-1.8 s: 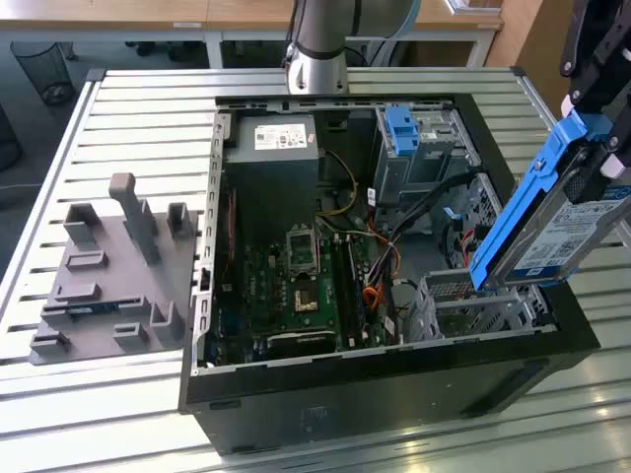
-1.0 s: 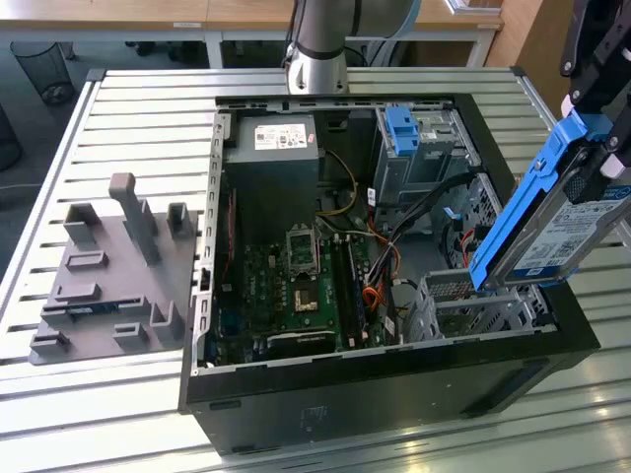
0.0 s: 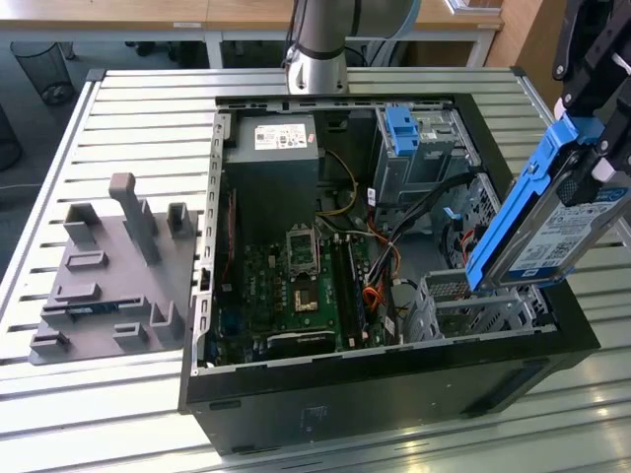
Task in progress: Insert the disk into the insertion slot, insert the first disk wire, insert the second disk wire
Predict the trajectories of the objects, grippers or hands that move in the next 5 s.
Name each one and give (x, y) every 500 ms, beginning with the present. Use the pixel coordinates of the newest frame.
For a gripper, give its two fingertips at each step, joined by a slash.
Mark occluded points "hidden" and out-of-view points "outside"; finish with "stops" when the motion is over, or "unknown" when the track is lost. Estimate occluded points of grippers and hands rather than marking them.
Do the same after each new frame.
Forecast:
hard disk in blue caddy: (564, 206) (561, 207) (557, 208) (552, 207) (547, 206) (542, 205) (537, 204) (534, 206) (530, 208) (527, 209) (523, 212)
black Robotiq gripper: (575, 200)/(567, 178) (570, 203)/(563, 181) (565, 204)/(558, 182) (559, 202)/(552, 181) (553, 201)/(546, 180) (547, 200)/(540, 179) (541, 199)/(534, 178) (537, 201)/(531, 180) (533, 203)/(527, 182) (528, 205)/(523, 184) (524, 208)/(518, 187)

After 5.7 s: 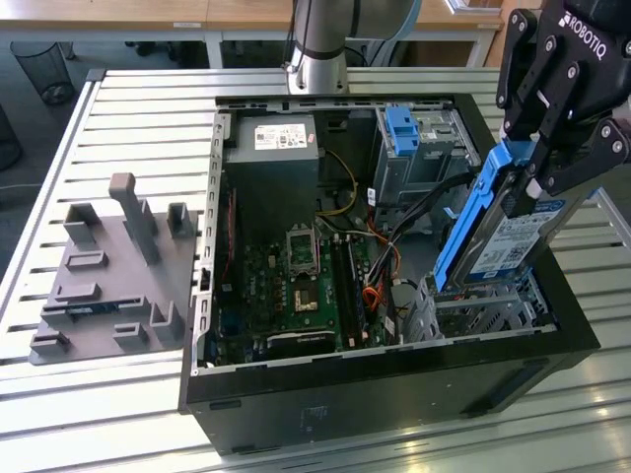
hard disk in blue caddy: (518, 215) (515, 217) (513, 219) (511, 221) (510, 222) (509, 224) (508, 226) (506, 229) (504, 233) stops
black Robotiq gripper: (517, 212)/(511, 192) (514, 214)/(508, 194) (512, 216)/(506, 196) (509, 218)/(503, 198) (507, 219)/(501, 200) (505, 222)/(499, 202) (504, 224)/(498, 204) (502, 227)/(496, 207) (499, 231)/(494, 211) (498, 233)/(493, 213) (497, 236)/(492, 216)

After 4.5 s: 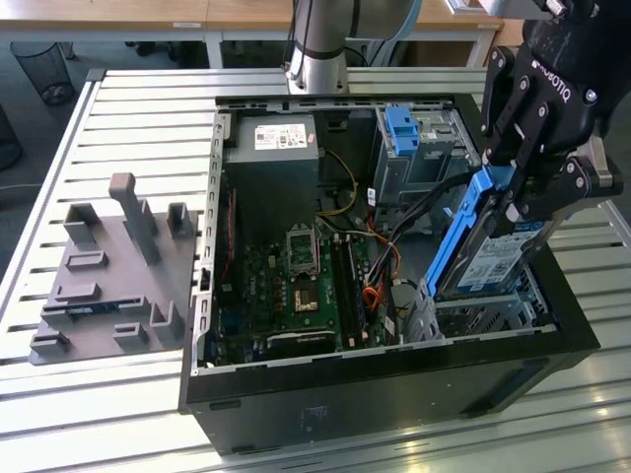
hard disk in blue caddy: (503, 235) (502, 236) (501, 238) (501, 239) (498, 243) (496, 247) (493, 251) (491, 255) (487, 260) (485, 264) (482, 269)
black Robotiq gripper: (498, 233)/(493, 213) (497, 236)/(492, 216) (497, 238)/(492, 218) (496, 240)/(491, 221) (493, 245)/(489, 225) (491, 249)/(486, 230) (489, 254)/(484, 235) (486, 258)/(481, 239) (483, 263)/(478, 244) (480, 267)/(475, 248) (477, 272)/(472, 253)

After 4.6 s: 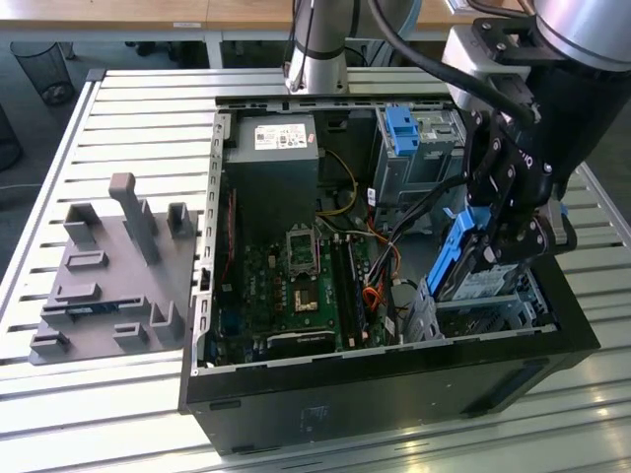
hard disk in blue caddy: (484, 265) (481, 269) (478, 274) (475, 278) (471, 284) (467, 292) (463, 300) (458, 308) stops
black Robotiq gripper: (479, 268)/(474, 249) (477, 272)/(472, 254) (474, 277)/(469, 258) (471, 281)/(467, 263) (469, 284)/(465, 267) (467, 283)/(463, 268) (465, 283)/(462, 269) stops

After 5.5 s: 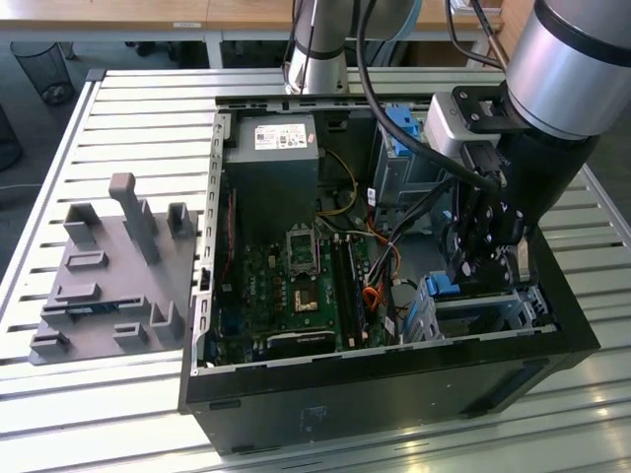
black Robotiq gripper: (463, 284)/(460, 273) (469, 284)/(465, 273) (473, 284)/(469, 272) (476, 281)/(472, 269) (481, 270)/(477, 259) (484, 264)/(480, 252) (484, 262)/(481, 250) (484, 261)/(481, 249) (484, 260)/(481, 248) (483, 257)/(480, 245) (482, 252)/(479, 242)

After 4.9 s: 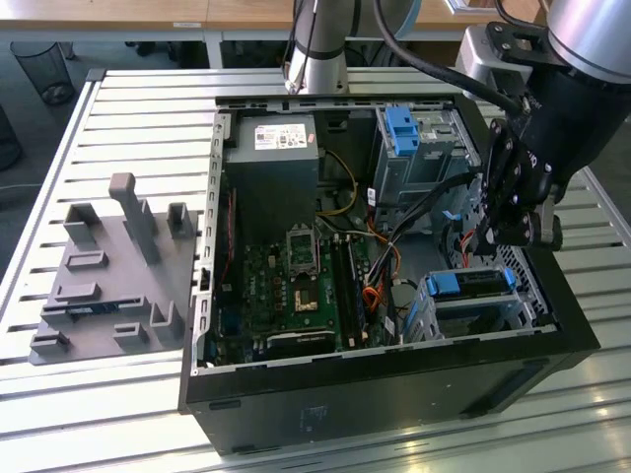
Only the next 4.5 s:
black Robotiq gripper: (482, 253)/(479, 242) (483, 248)/(480, 238) (484, 243)/(481, 233) (485, 240)/(481, 227) stops

